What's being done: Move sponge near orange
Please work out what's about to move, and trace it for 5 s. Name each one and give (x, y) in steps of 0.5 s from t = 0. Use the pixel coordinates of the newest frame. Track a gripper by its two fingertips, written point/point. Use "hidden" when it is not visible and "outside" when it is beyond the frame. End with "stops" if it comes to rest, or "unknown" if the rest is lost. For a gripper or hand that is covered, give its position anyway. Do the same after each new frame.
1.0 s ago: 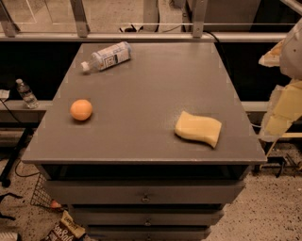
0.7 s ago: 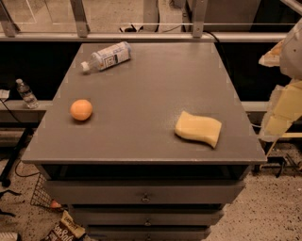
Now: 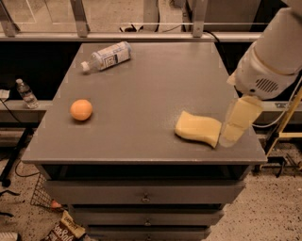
yellow sponge: (198, 129) (198, 129) (198, 129) (192, 131) (189, 123) (189, 124) (182, 124) (159, 125) (147, 126) (143, 121) (139, 112)
robot gripper: (225, 145)/(228, 81) (206, 155)/(211, 100) (196, 159)/(201, 111) (192, 146)/(197, 121) (189, 137)/(194, 113) (189, 137)/(194, 114) (183, 138)/(186, 114) (163, 138)/(163, 115) (152, 138)/(151, 116) (149, 133)/(146, 111) (145, 124)/(141, 103)

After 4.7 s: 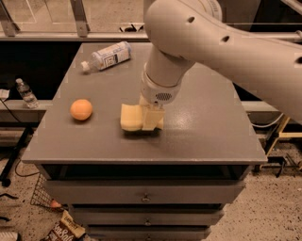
yellow sponge: (142, 117) (137, 110) (130, 107) (122, 108) (118, 108) (116, 108) (114, 107) stops
robot gripper: (148, 129)/(144, 108) (144, 121)/(139, 101) (137, 117)/(131, 98) (130, 117)/(123, 98) (127, 118)/(119, 99) (124, 117)/(117, 98) (123, 117)/(115, 98) (122, 117)/(114, 98) (122, 118)/(113, 99) (124, 119)/(113, 95) (131, 121)/(113, 84)

